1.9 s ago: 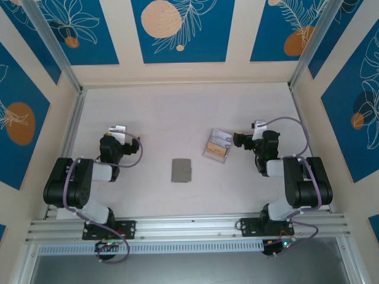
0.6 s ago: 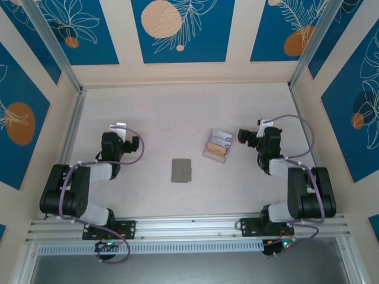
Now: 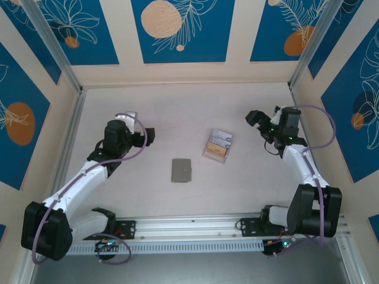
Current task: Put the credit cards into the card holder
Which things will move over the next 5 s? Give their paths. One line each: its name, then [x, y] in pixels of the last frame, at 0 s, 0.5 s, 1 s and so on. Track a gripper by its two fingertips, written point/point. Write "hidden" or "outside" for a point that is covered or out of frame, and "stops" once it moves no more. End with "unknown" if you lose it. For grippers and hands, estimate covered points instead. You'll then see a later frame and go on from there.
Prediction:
robot's left gripper: [131, 127]/[151, 129] [156, 153]/[167, 153] [173, 161]/[174, 160] [176, 165]/[176, 165] [176, 165]/[176, 165] stops
robot's right gripper: [248, 117]/[261, 128] [195, 144]/[213, 145] [183, 160]/[191, 158] [181, 169]/[190, 166] [185, 168]/[189, 167] [198, 165]/[200, 165] [197, 165]/[201, 164] [191, 164]/[191, 164] [198, 169]/[199, 169] [195, 169]/[199, 169] [190, 168]/[199, 168]

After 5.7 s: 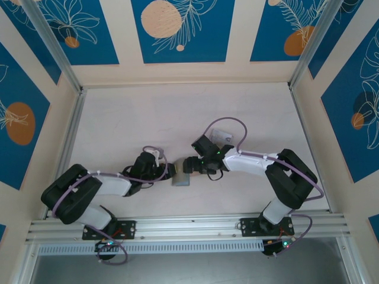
grey card holder wallet: [181, 172] [185, 172] [182, 174] [181, 176] [181, 176] [179, 177] [176, 178] [174, 179] [174, 179] [176, 178] [177, 177]
robot's left gripper: [171, 170]/[176, 169] [168, 171]/[177, 169] [164, 173]/[173, 171] [164, 174]/[173, 172] [159, 177]/[170, 174] [143, 178]/[154, 174] [142, 174]/[150, 171] [155, 175]/[158, 174] [155, 180]/[157, 179] [159, 177]/[160, 177] [159, 177]/[162, 176]
robot's right gripper: [187, 169]/[202, 169] [183, 166]/[200, 166] [181, 166]/[196, 166] [180, 168]/[190, 169] [179, 170]/[186, 170] [171, 170]/[177, 170] [161, 177]/[168, 176] [162, 176]/[170, 175] [166, 173]/[173, 173] [170, 176]/[175, 175] [169, 177]/[174, 175]

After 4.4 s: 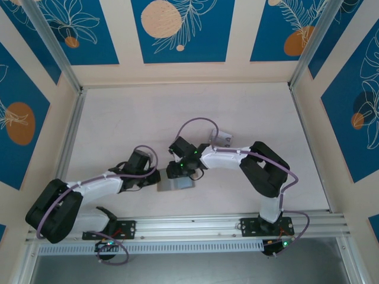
orange credit card: [217, 149] [217, 149] [217, 149] [217, 149] hidden hidden [217, 149] [217, 149] hidden hidden [209, 147]
robot's left gripper: [159, 178]/[159, 177] [160, 177]/[162, 176] [159, 175]/[161, 174] [166, 176]/[166, 176] stops
robot's right gripper: [170, 175]/[176, 174] [169, 177]/[174, 175] [169, 176]/[174, 175] [169, 175]/[175, 174] [173, 173]/[178, 172] [179, 163]/[188, 161] [219, 139]/[228, 138] [221, 155]/[232, 155] [205, 154]/[216, 155] [207, 145]/[212, 145] [214, 147]/[218, 147]

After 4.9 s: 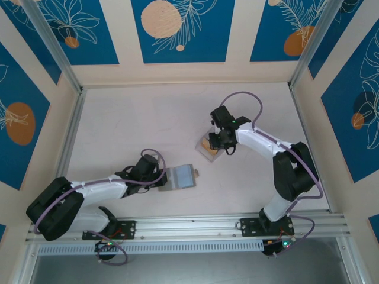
robot's right gripper: [214, 145]/[218, 145] [215, 148]/[219, 148] [214, 148]/[216, 148] [211, 147]/[213, 147] [210, 147]/[212, 147] [205, 149]/[209, 148] [207, 144]/[212, 143] [209, 142]/[213, 142] [207, 142]/[211, 142] stops

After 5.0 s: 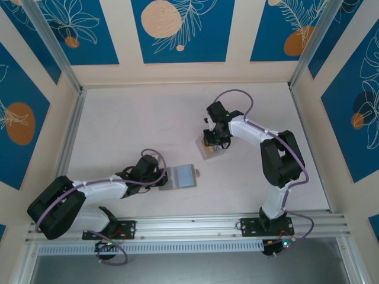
robot's left gripper: [166, 177]/[166, 177] [166, 177]/[167, 177] [166, 177]/[166, 177] [166, 177]/[166, 177] [167, 169]/[168, 169] [187, 158]/[187, 158] [206, 147]/[206, 147] [211, 149]/[211, 149] [215, 148]/[215, 148] [216, 147]/[216, 147] [213, 149]/[213, 149]
robot's right gripper: [207, 144]/[211, 143] [203, 145]/[207, 144] [203, 145]/[205, 145] [204, 145]/[204, 145] [205, 145]/[206, 144] [209, 145]/[209, 145] [212, 142]/[212, 142] [214, 143]/[214, 143] [215, 142]/[217, 143] stops

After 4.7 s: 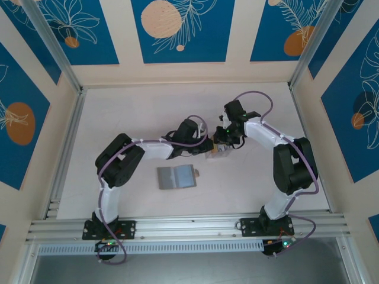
orange credit card: [214, 144] [213, 145] [212, 145] [212, 145] [213, 147] [213, 148] [212, 148] [212, 149] [211, 149] [208, 147] [206, 147]
robot's left gripper: [215, 147]/[215, 147] [213, 147]/[213, 147] [210, 148]/[210, 148] [211, 147]/[211, 147] [214, 144]/[214, 144] [215, 145]/[215, 145] [212, 145]/[212, 145] [213, 145]/[213, 145] [213, 145]/[213, 145] [207, 141]/[207, 141] [203, 138]/[203, 138]
robot's right gripper: [215, 142]/[219, 143] [215, 144]/[217, 144] [214, 144]/[214, 144] [215, 145]/[215, 145] [217, 147]/[218, 147] [217, 148]/[219, 148] [216, 150]/[219, 150] [217, 150]/[217, 150] [226, 138]/[234, 139] [219, 142]/[227, 143] [217, 146]/[221, 147]

